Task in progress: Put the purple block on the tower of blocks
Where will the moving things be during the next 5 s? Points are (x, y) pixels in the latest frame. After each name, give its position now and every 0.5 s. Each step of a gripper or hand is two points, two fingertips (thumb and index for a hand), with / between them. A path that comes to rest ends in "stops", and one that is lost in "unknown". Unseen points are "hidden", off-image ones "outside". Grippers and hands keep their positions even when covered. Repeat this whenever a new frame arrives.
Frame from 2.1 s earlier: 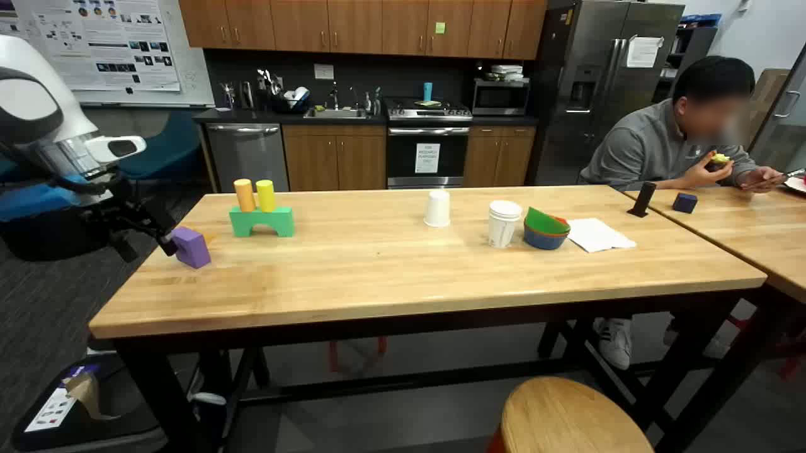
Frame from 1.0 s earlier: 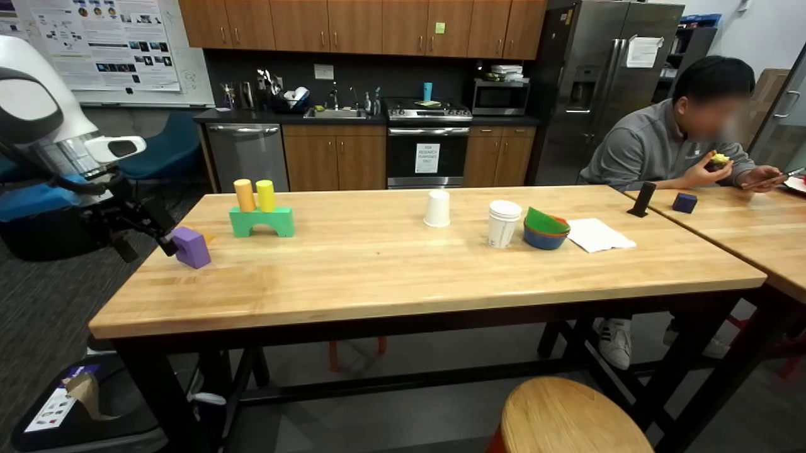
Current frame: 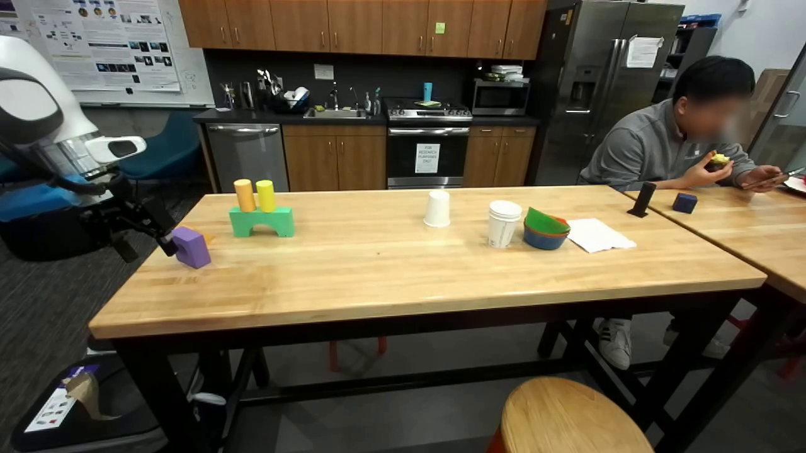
gripper: (174, 255)/(137, 261) (174, 255)/(137, 261) (179, 253)/(142, 259) (194, 243)/(160, 254) (198, 232)/(164, 248) (192, 224)/(156, 244) (197, 224)/(160, 248) (196, 228)/(160, 252) (190, 225)/(154, 248) (185, 234)/(148, 250) (178, 236)/(143, 247)

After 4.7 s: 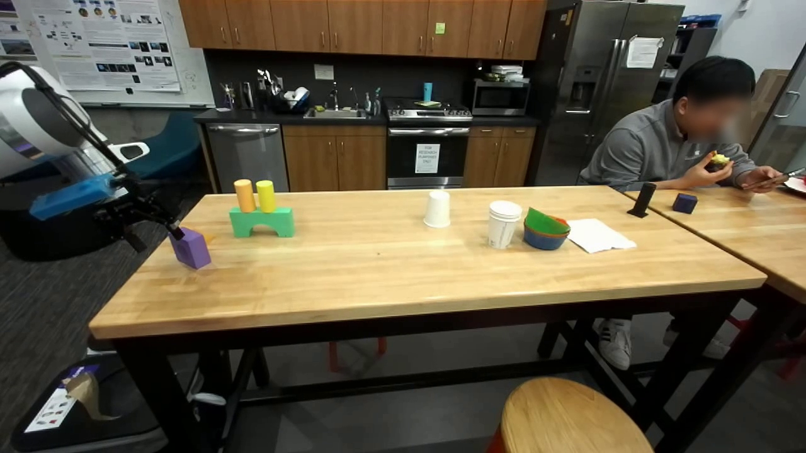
partly eaten apple: (718, 162) (712, 160) (688, 150) (686, 148) (686, 148) (687, 148) (697, 154) (710, 161) (717, 166) (722, 170) (717, 165)
hand on the left: (714, 152)/(732, 162) (708, 152)/(728, 159) (680, 147)/(709, 152) (678, 147)/(709, 152) (678, 147)/(709, 152) (679, 147)/(710, 152) (689, 150)/(720, 154) (704, 153)/(731, 160) (714, 156)/(733, 168) (718, 160)/(735, 173) (711, 157)/(732, 166)
gripper: (182, 240)/(146, 251) (174, 231)/(136, 245) (180, 226)/(141, 248) (198, 224)/(162, 249) (199, 224)/(165, 250) (197, 230)/(162, 255) (195, 233)/(157, 254) (197, 225)/(160, 245) (198, 221)/(160, 240) (201, 226)/(164, 244) (206, 227)/(169, 245)

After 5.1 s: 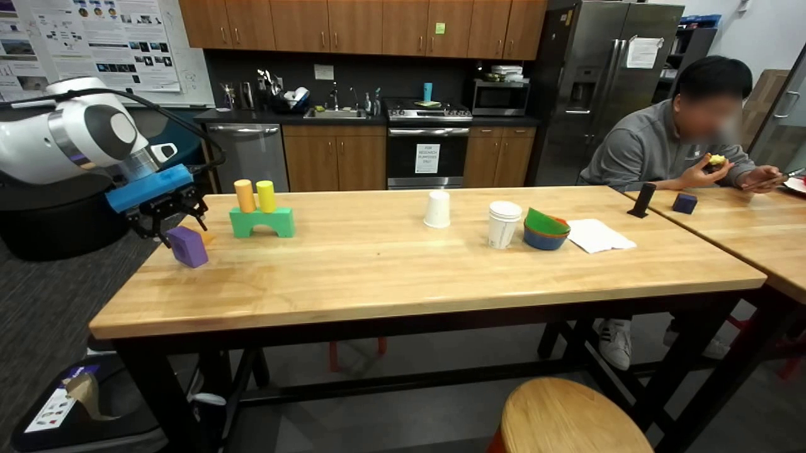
purple block: (186, 247) (187, 246) (184, 230) (162, 200) (151, 191) (166, 189) (185, 185) (188, 184) (188, 178) stops
partly eaten apple: (715, 162) (708, 159) hidden (717, 142) (655, 145) (581, 142) (521, 154) (487, 144) hidden hidden hidden
smartphone: (776, 180) (776, 180) (776, 180) (778, 177) (752, 151) (670, 117) (576, 95) (487, 79) (392, 79) (312, 88) (237, 101)
hand on the left: (708, 155)/(730, 162) (701, 151)/(731, 158) (709, 136)/(733, 133) (709, 139)/(736, 139) (652, 139)/(667, 151) (579, 135)/(581, 148) (519, 148)/(512, 160) (486, 135)/(479, 147) outside outside (276, 147)/(278, 156)
hand on the right: (767, 174)/(783, 180) (767, 174)/(783, 180) (767, 174)/(783, 180) (771, 171)/(785, 177) (749, 147)/(752, 152) (677, 115)/(660, 119) (585, 93)/(568, 98) (496, 77)/(484, 83) (400, 78)/(392, 84) (319, 85)/(311, 90) (244, 99)/(238, 106)
gripper: (206, 231)/(173, 247) (201, 242)/(184, 250) (198, 227)/(180, 235) (177, 189)/(160, 198) (161, 188)/(145, 199) (181, 177)/(168, 188) (197, 179)/(185, 190) (199, 178)/(187, 189) (200, 172)/(187, 182) stops

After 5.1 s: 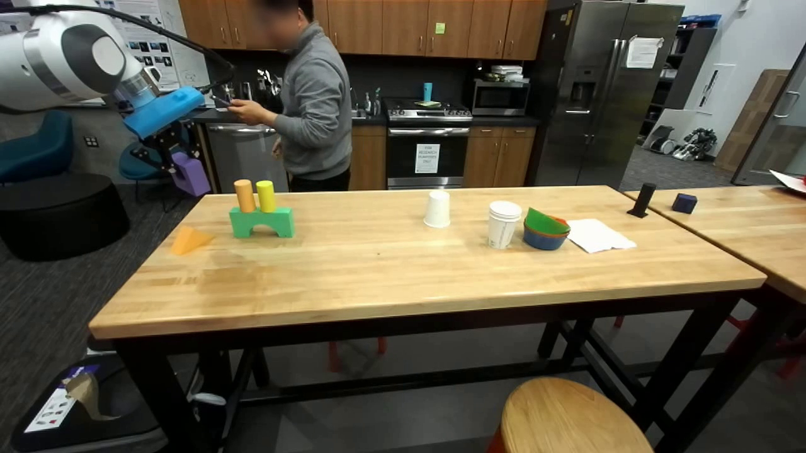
purple block: (188, 175) (188, 175) (188, 175) (188, 175) (183, 174) (208, 162) (229, 159) (247, 158) (264, 136) (272, 130) (275, 128)
partly eaten apple: hidden (178, 194) (146, 253) hidden hidden hidden hidden hidden hidden hidden hidden
smartphone: (227, 103) (193, 108) (201, 101) (281, 81) (309, 78) hidden hidden hidden hidden hidden hidden
hand on the left: (276, 147)/(278, 156) (182, 192)/(170, 196) (156, 242)/(135, 257) outside (319, 184)/(314, 193) (374, 162)/(371, 172) outside outside outside outside outside
hand on the right: (234, 101)/(228, 108) (203, 100)/(190, 111) (212, 96)/(194, 108) (276, 77)/(282, 81) (299, 73)/(309, 77) outside outside outside outside outside outside
gripper: (200, 169)/(186, 179) (200, 169)/(186, 178) (200, 169)/(186, 178) (200, 169)/(186, 178) (195, 169)/(182, 179) (214, 157)/(204, 167) (245, 154)/(240, 164) (251, 154)/(249, 163) (268, 129)/(268, 137) (276, 125)/(275, 132) (279, 123)/(277, 131)

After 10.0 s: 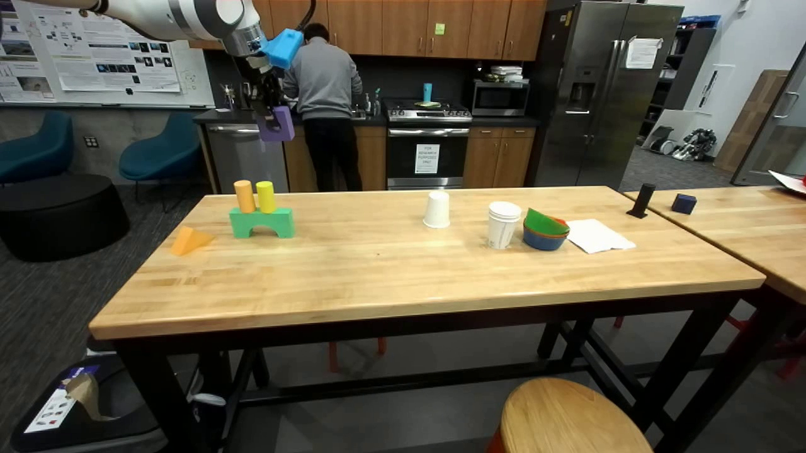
purple block: (276, 125) (276, 127) (274, 133) (266, 138) (262, 148) (259, 154) (256, 155) (254, 157) (254, 160) stops
hand on the left: outside outside outside outside outside outside outside (239, 57)/(232, 53) outside outside (115, 150)/(116, 159)
hand on the right: outside outside outside outside outside outside (281, 57)/(278, 52) (266, 47)/(262, 43) outside outside outside
gripper: (280, 118)/(276, 126) (279, 122)/(276, 130) (279, 127)/(275, 135) (271, 132)/(267, 140) (265, 145)/(260, 153) (264, 149)/(258, 157) (260, 150)/(255, 158) (258, 152)/(253, 159) stops

